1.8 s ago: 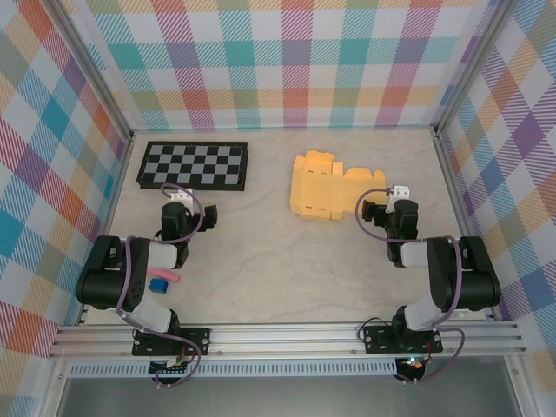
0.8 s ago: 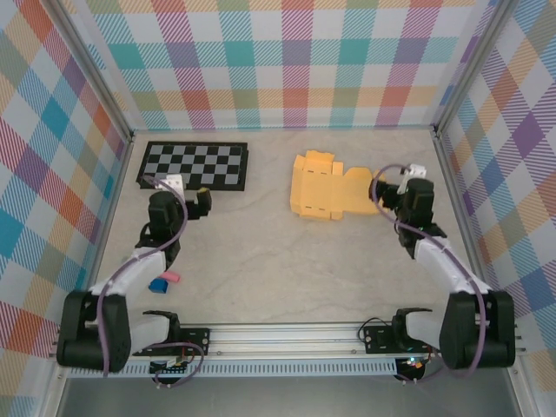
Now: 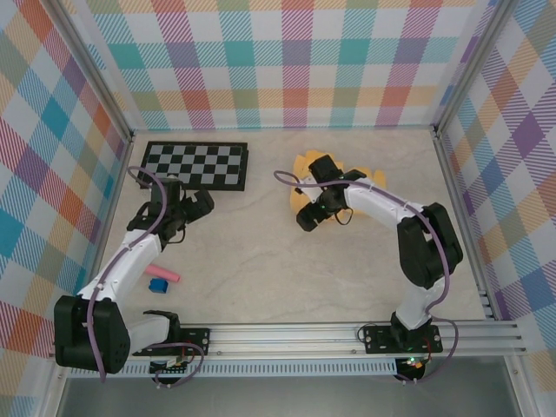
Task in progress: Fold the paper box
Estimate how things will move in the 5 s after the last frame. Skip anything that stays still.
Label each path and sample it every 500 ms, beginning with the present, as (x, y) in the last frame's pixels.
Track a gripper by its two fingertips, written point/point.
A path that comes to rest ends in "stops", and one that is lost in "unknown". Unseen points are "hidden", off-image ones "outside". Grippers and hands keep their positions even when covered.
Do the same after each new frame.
yellow paper box blank: (332, 188) (332, 188) (301, 213) (302, 215) (303, 216) (303, 222) (302, 229) (301, 235) (301, 239) (304, 233) (303, 227)
robot's left gripper: (179, 213)/(206, 200) (185, 218)/(211, 204) (192, 222)/(217, 207) (232, 226)/(254, 213) (250, 219)/(259, 214) (252, 214)/(252, 214) (251, 213)/(251, 213) (254, 210)/(254, 210) (259, 209)/(259, 209) (242, 203)/(264, 210) (248, 224)/(267, 227)
robot's right gripper: (305, 222)/(322, 207) (307, 222)/(310, 216) (245, 218)/(257, 211) (296, 195)/(311, 191) (314, 204)/(329, 203) (286, 231)/(299, 221) (272, 229)/(290, 222) (299, 190)/(313, 176) (292, 207)/(293, 196) (295, 202)/(295, 201) (303, 189)/(303, 188)

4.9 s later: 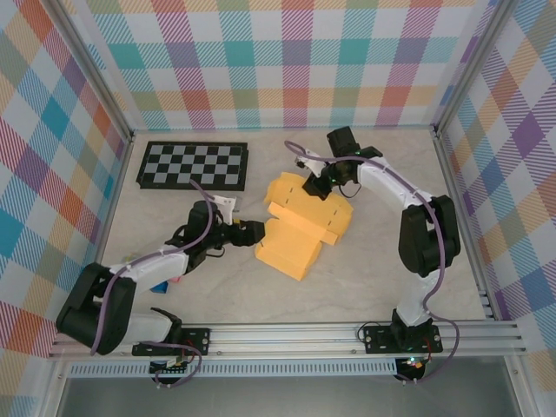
yellow paper box blank: (301, 222) (308, 243) (306, 241) (304, 238) (303, 229) (306, 225) (310, 213) (310, 211) (310, 208) (310, 206) (312, 201)
robot's left gripper: (246, 223)/(265, 227) (232, 196)/(250, 199) (238, 209)/(257, 208) (249, 209)/(265, 218) (242, 191)/(257, 211) (248, 196)/(258, 221) (262, 198)/(269, 221) (261, 197)/(267, 219) (259, 198)/(265, 219) stops
robot's right gripper: (302, 189)/(302, 188) (301, 211)/(301, 210) (294, 212)/(294, 211) (287, 211)/(287, 209) (287, 208)/(287, 206) (290, 208)/(289, 201) (292, 193)/(293, 179) (292, 219)/(296, 204) (276, 234)/(278, 219) (277, 229)/(280, 219) (285, 220)/(286, 218)

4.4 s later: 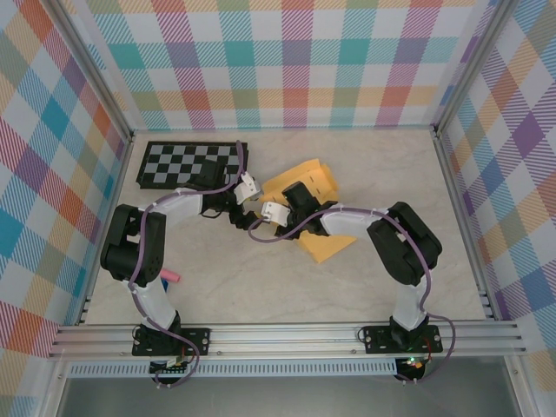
yellow paper box blank: (309, 207) (312, 202) (314, 197) (313, 197) (313, 202) (312, 202) (308, 206) stops
robot's left gripper: (258, 200)/(264, 220) (256, 199)/(263, 219) (253, 188)/(263, 205) (237, 172)/(257, 172) (249, 177)/(267, 176) (260, 187)/(274, 192) (269, 192)/(272, 193) (270, 195)/(270, 195) (270, 196)/(271, 196) (272, 193)/(272, 193) (271, 188)/(279, 190)
robot's right gripper: (277, 230)/(280, 218) (281, 223)/(283, 220) (293, 209)/(293, 209) (293, 211)/(293, 211) (294, 217)/(294, 217) (291, 217)/(291, 216) (288, 223)/(288, 222) (286, 234)/(291, 225) (288, 225)/(291, 221) (287, 224)/(288, 222) (288, 225)/(288, 225)

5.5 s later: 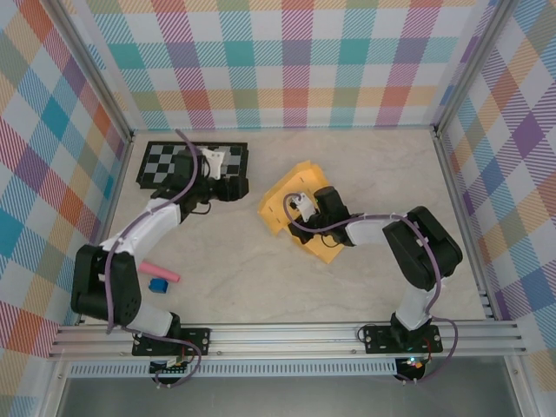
robot's left gripper: (233, 182)/(249, 184) (240, 196)/(256, 202) (253, 204)/(267, 213) (260, 207)/(274, 215) (254, 209)/(266, 222) (252, 220)/(264, 234) (263, 215)/(276, 229) (252, 196)/(269, 204) (262, 188)/(275, 193) (273, 201)/(275, 202) (279, 192)/(280, 194)
robot's right gripper: (288, 226)/(288, 226) (284, 229)/(284, 229) (283, 229)/(283, 229) (285, 228)/(285, 228) (284, 226)/(284, 226) (283, 228)/(284, 226) (284, 225)/(290, 219) (301, 185)/(314, 183) (319, 172)/(332, 175) (322, 182)/(331, 190) (301, 176)/(306, 190)

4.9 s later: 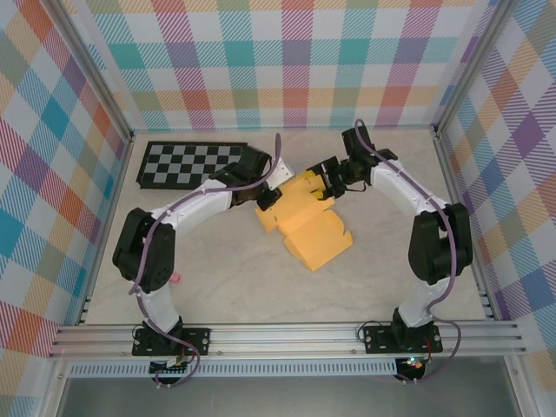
yellow paper box blank: (306, 218) (305, 217) (306, 217) (304, 217) (304, 220) (304, 223) (302, 228) (304, 227) (301, 215) (291, 201) (300, 204)
robot's left gripper: (278, 192)/(279, 193) (278, 190)/(279, 192) (277, 191)/(278, 193) (277, 191)/(278, 193) (279, 192)/(280, 194) (279, 192)/(280, 193) (278, 194)/(280, 197) (255, 179)/(266, 188) (235, 209)/(251, 216) (246, 209)/(261, 221) (252, 200)/(265, 215)
robot's right gripper: (306, 179)/(311, 192) (296, 177)/(300, 190) (293, 180)/(297, 191) (297, 173)/(301, 185) (295, 177)/(298, 185) (293, 180)/(296, 189) (294, 187)/(295, 188) (293, 186)/(293, 186) (293, 180)/(293, 180) (286, 174)/(286, 174) (289, 182)/(289, 182)

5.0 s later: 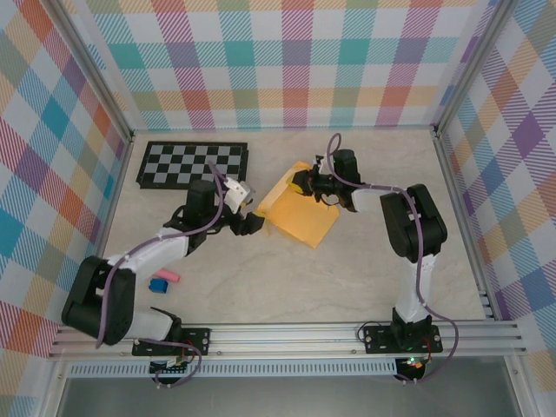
robot's left gripper: (252, 201)/(265, 215) (246, 207)/(257, 223) (268, 210)/(277, 225) (274, 212)/(283, 222) (271, 224)/(282, 237) (264, 227)/(278, 237) (262, 224)/(272, 231) (266, 220)/(274, 225) (265, 216)/(272, 220) (252, 207)/(260, 211) (255, 204)/(262, 208)

